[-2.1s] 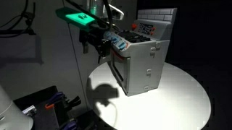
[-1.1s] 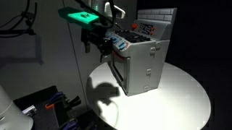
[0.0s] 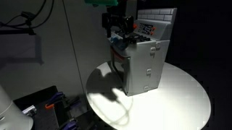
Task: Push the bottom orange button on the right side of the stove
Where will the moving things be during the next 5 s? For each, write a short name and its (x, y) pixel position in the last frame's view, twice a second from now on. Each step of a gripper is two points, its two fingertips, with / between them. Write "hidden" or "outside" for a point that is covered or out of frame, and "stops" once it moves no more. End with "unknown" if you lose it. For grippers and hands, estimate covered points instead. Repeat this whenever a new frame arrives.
black robot gripper: (109, 38)/(124, 42) (120, 34)/(135, 37) (131, 32)/(145, 35) (136, 32)/(150, 34) (138, 32)/(152, 34) (141, 32)/(152, 34) (144, 33)/(152, 35) (147, 34)/(151, 35) (149, 34)/(151, 36) stops

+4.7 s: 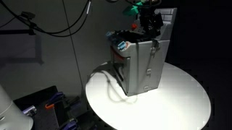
black robot gripper: (149, 35)/(152, 36) (149, 35)/(152, 36) (150, 34)/(152, 36) (150, 34)/(152, 36) (150, 34)/(152, 35) (151, 34)/(153, 35) (151, 34)/(153, 35) (150, 33)/(153, 35) (147, 33)/(152, 35) (138, 32)/(147, 34) (128, 26)/(138, 28)

